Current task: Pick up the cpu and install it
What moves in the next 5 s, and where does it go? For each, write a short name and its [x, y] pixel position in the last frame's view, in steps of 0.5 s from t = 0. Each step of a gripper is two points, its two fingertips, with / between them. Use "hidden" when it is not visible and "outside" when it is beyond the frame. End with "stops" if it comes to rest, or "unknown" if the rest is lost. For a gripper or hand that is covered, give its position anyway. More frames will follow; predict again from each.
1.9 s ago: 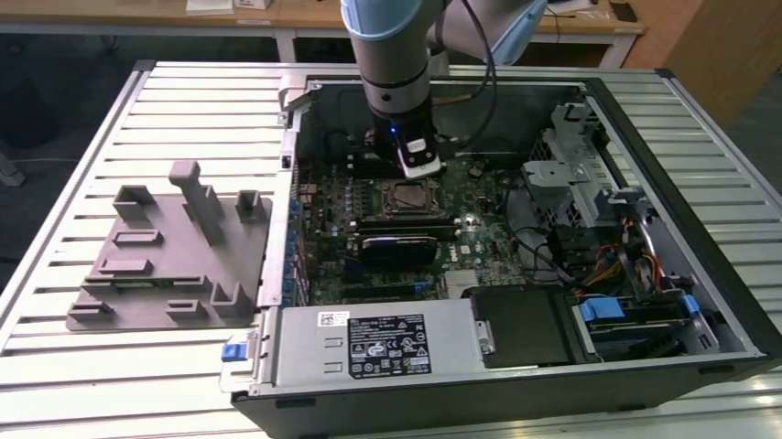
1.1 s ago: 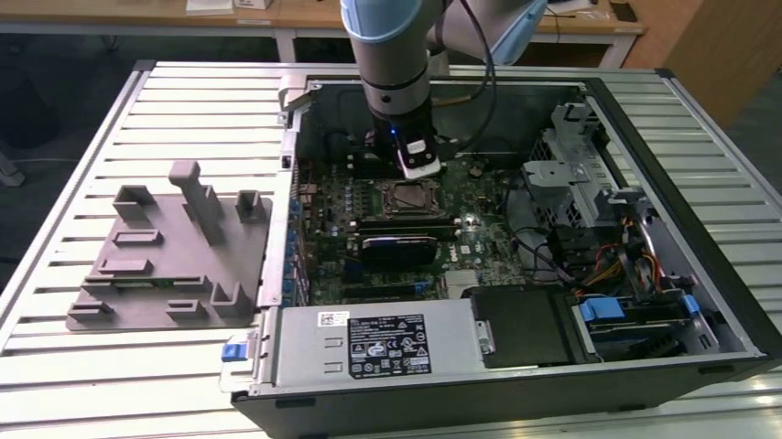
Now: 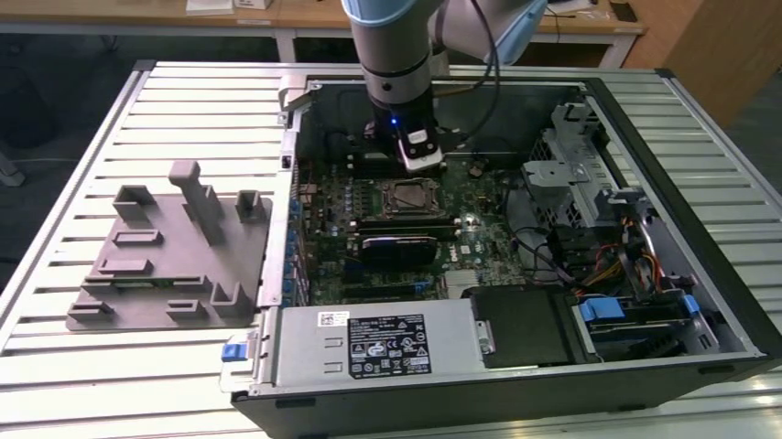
gripper: [412, 176]/[412, 176] [413, 175]/[412, 174] [413, 175]/[412, 175] [412, 180]/[412, 180] [410, 187]/[410, 187] [406, 191]/[406, 191] [405, 194]/[404, 194] stops

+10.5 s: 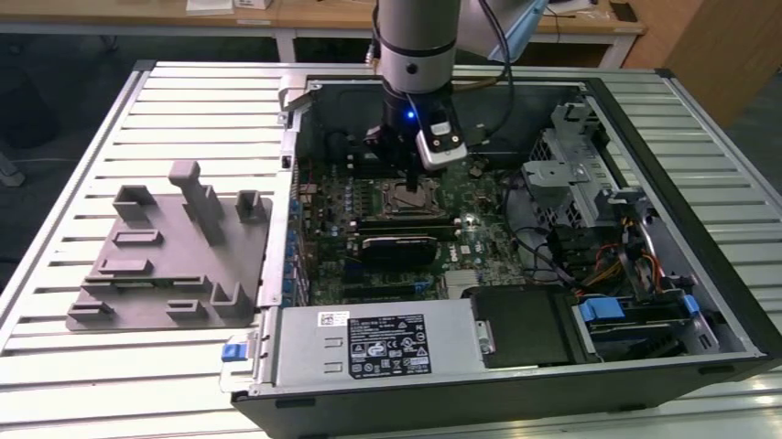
gripper: [412, 193]/[411, 193] [412, 195]/[412, 195] [412, 197]/[412, 197] [413, 199]/[412, 199] [413, 201]/[413, 201] [413, 203]/[413, 203] [413, 204]/[413, 204] stops

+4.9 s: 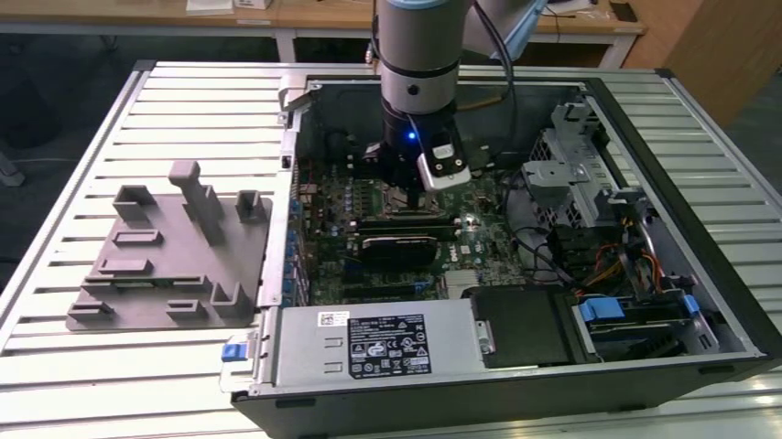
gripper: [413, 210]/[413, 210] [409, 211]/[409, 211] [405, 213]/[405, 213] [404, 215]/[403, 215] [401, 216]/[401, 216] stops

